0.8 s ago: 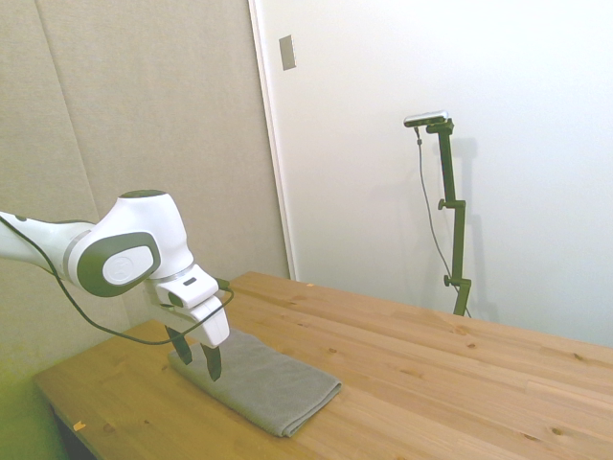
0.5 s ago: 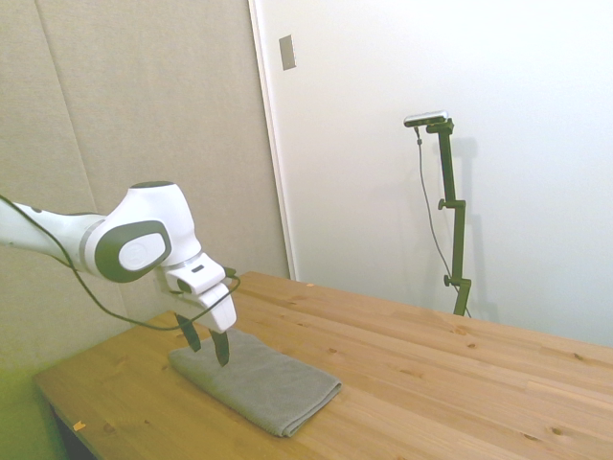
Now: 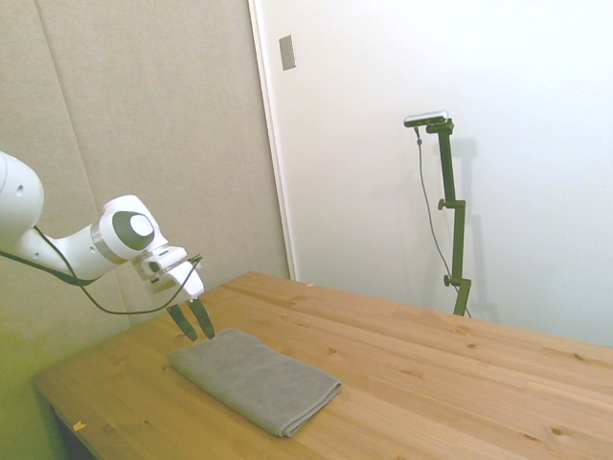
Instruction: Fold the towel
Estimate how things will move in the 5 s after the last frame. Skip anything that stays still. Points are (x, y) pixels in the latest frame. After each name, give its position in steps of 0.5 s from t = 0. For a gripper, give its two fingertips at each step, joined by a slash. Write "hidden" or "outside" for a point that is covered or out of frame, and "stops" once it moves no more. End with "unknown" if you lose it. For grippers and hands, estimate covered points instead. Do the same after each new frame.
gray towel: (256, 380) (256, 380) (256, 380) (256, 380) (256, 380) (256, 377) (252, 366) (257, 359) (275, 366) (286, 376) (290, 384)
gripper: (214, 335)/(198, 336) (202, 334)/(192, 341) (200, 334)/(192, 341) (211, 338)/(203, 346) (214, 341)/(205, 347) (213, 345)/(207, 349) (210, 329)/(208, 330) (224, 303)/(224, 303) (279, 333)/(278, 333) (298, 355)/(297, 354) (293, 342)/(291, 341)

